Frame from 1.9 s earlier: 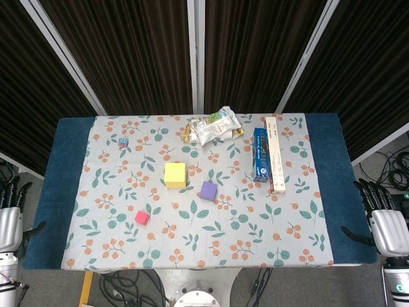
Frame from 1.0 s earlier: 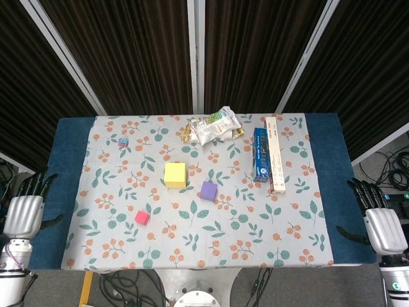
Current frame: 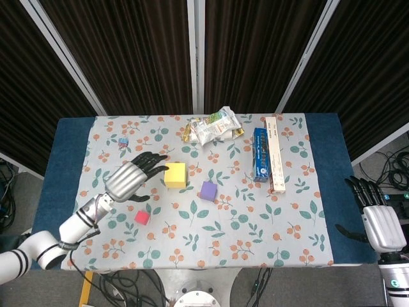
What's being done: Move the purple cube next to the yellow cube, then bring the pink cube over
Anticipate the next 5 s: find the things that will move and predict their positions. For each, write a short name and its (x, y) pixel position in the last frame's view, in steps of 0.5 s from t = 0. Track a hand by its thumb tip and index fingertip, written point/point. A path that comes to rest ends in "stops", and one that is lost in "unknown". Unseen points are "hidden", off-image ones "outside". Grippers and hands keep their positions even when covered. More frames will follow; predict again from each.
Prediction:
purple cube: (208, 191) (208, 191) (208, 191) (210, 192) (203, 196) (189, 202) (183, 200) (181, 199) stops
left robot hand: (150, 197)/(168, 168) (184, 204)/(210, 182) (196, 202)/(219, 179) (201, 200)/(219, 181) (197, 203)/(212, 187) (182, 209)/(199, 194) (174, 207)/(194, 194) (174, 207)/(195, 193) (173, 209)/(196, 194) (175, 214)/(195, 207) (175, 216)/(194, 213)
right robot hand: (336, 224)/(345, 179) (339, 224)/(348, 178) (340, 223)/(350, 177) (341, 223)/(352, 177) (340, 223)/(350, 177) (338, 223)/(348, 177) (339, 224)/(350, 178) (340, 225)/(350, 179) (341, 225)/(352, 179) stops

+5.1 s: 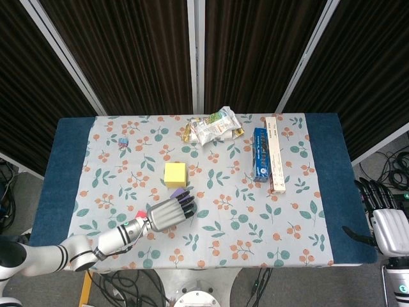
left robot hand: (174, 216)/(194, 214) (168, 217)/(183, 213) (163, 218)/(178, 212) (160, 208)/(178, 197) (167, 201)/(188, 184) (173, 200)/(196, 180) (171, 198)/(194, 179) (179, 206)/(204, 187) (189, 206)/(216, 190) (182, 201)/(209, 185) (179, 200)/(206, 184)
right robot hand: (343, 226)/(355, 180) (343, 227)/(355, 181) (343, 228)/(356, 182) (344, 228)/(357, 182) (346, 228)/(359, 182) (348, 228)/(362, 182) (347, 227)/(360, 181) (348, 227)/(361, 181) (350, 226)/(364, 181) stops

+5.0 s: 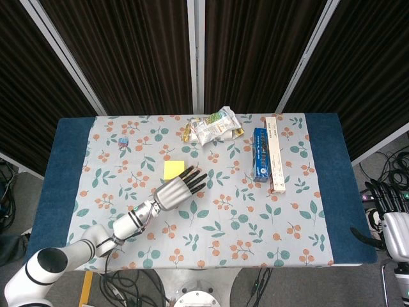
pink cube: hidden (142, 217) (142, 217) (142, 217) (142, 217) (142, 216) (167, 216) hidden hidden hidden hidden
left robot hand: (179, 200)/(206, 184) (166, 204)/(194, 184) (137, 223)/(158, 206) (137, 226)/(155, 207) (137, 224)/(150, 210) (136, 221)/(149, 207) (162, 219)/(178, 211) (174, 216)/(192, 210) (174, 213)/(191, 207) (170, 212)/(190, 205) (176, 217)/(198, 208)
right robot hand: (351, 228)/(365, 182) (349, 227)/(363, 181) (345, 226)/(358, 180) (344, 224)/(357, 179) (344, 224)/(357, 178) (345, 224)/(358, 178) (347, 226)/(360, 180) stops

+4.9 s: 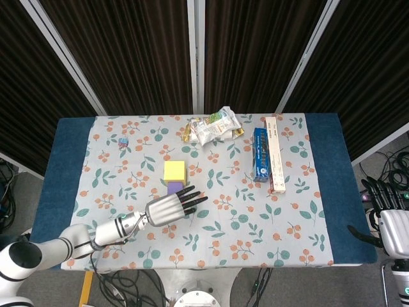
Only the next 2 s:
left robot hand: (174, 217)/(196, 210) (186, 214)/(210, 203) (181, 211)/(204, 201) (176, 209)/(200, 199) (171, 210)/(197, 198)

